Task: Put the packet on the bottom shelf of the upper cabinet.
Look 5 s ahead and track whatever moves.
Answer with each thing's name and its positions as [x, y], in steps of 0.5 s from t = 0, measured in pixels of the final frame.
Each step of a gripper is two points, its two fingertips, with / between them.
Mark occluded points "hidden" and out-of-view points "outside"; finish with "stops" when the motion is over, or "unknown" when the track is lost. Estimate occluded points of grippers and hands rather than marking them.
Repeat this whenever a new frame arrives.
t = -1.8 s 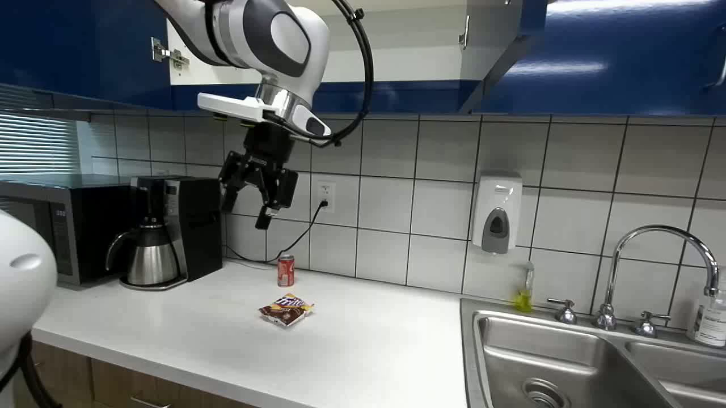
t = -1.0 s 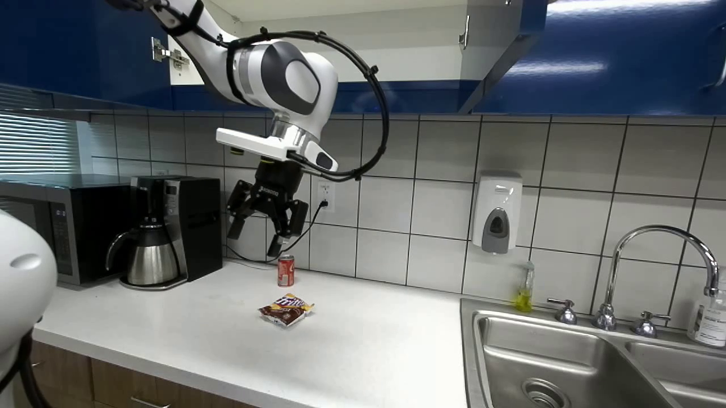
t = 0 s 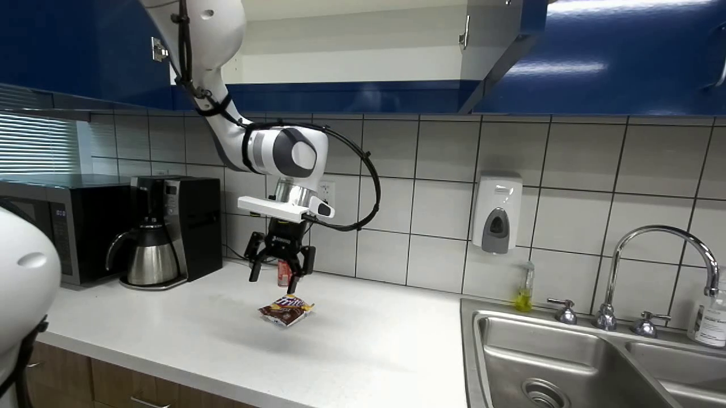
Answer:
gripper: [290, 293]/[254, 283] [291, 294]/[255, 284] [293, 301]/[257, 291] [302, 307]/[268, 298] [300, 308]/[267, 301] [307, 310]/[274, 305] [308, 305]/[277, 300] [304, 308]/[273, 304] [303, 310]/[273, 305] [301, 313]/[275, 309] [293, 312]/[284, 311]

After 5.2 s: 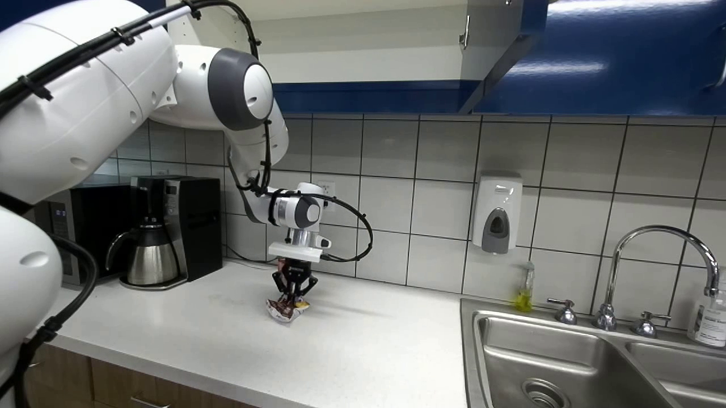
brown and yellow snack packet: [287, 308] [288, 307] [288, 305] [290, 299] [277, 296] [263, 294] [247, 292] [215, 292] [196, 285] [186, 272] [184, 251]
gripper: [292, 309]/[288, 308] [291, 306]/[291, 306] [292, 305]/[291, 305] [294, 297]/[293, 297] [292, 291]/[291, 291] [278, 289]/[277, 289] [249, 290]/[249, 290] [213, 290]/[213, 290] [200, 284]/[199, 284] [190, 271]/[189, 271] [186, 247]/[185, 247]

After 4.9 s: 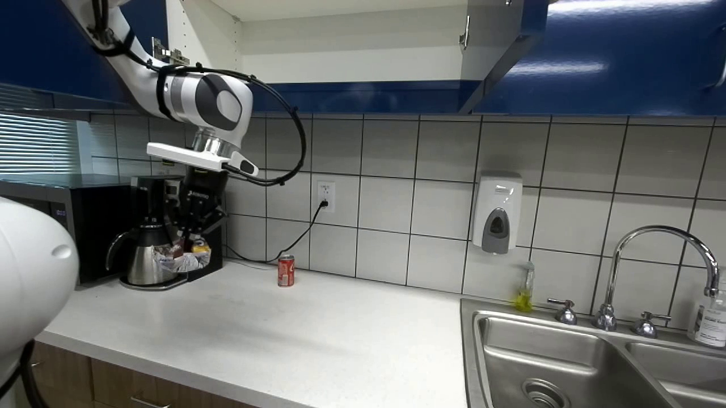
brown and yellow snack packet: [183, 255] [189, 227] [191, 203] [185, 182] [190, 161] [201, 144] [209, 128] [218, 112] [230, 98] [238, 86] [240, 72]
gripper: [185, 251]/[185, 251] [195, 221]/[194, 221] [196, 200]/[195, 200] [187, 177]/[186, 177] [190, 155]/[189, 155] [202, 141]/[201, 141] [208, 123]/[208, 123] [218, 106]/[217, 106] [231, 91]/[231, 91] [240, 80]/[239, 81] [237, 65]/[236, 65]

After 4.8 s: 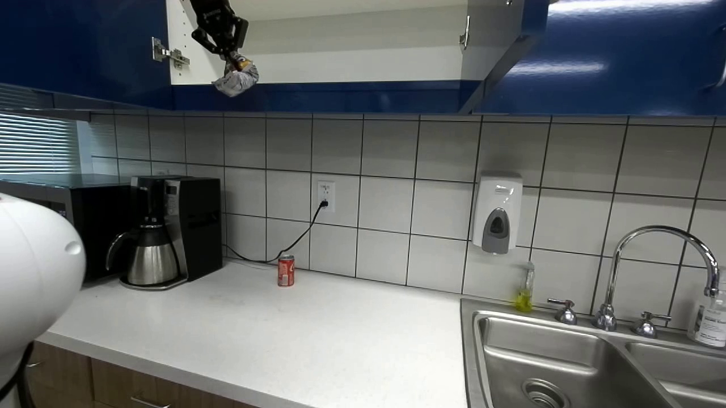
brown and yellow snack packet: [236, 77] [246, 65] [263, 61] [280, 62] [296, 67] [307, 71] stops
gripper: [237, 71]/[236, 72] [244, 58]/[244, 58] [265, 53]/[265, 53] [282, 57]/[281, 57] [300, 67]/[299, 67] [312, 70]/[306, 74] [322, 65]/[302, 78] [324, 61]/[298, 78] [320, 53]/[294, 70] [313, 43]/[285, 61] [295, 49]/[266, 67]

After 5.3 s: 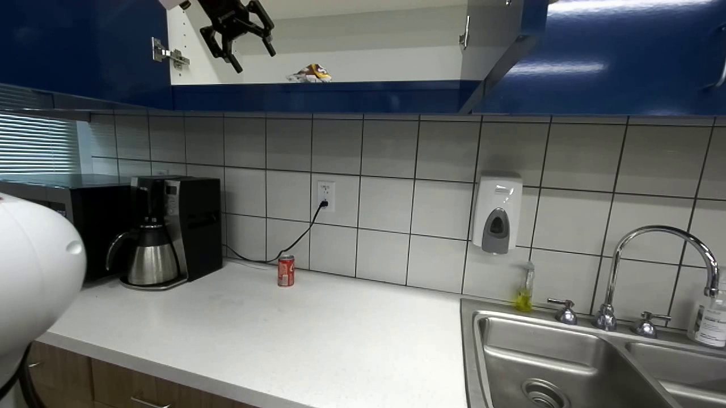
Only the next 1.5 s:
gripper: [273, 55]/[242, 71] [245, 87]/[211, 98] [231, 138]/[194, 142] [223, 203]/[185, 198]

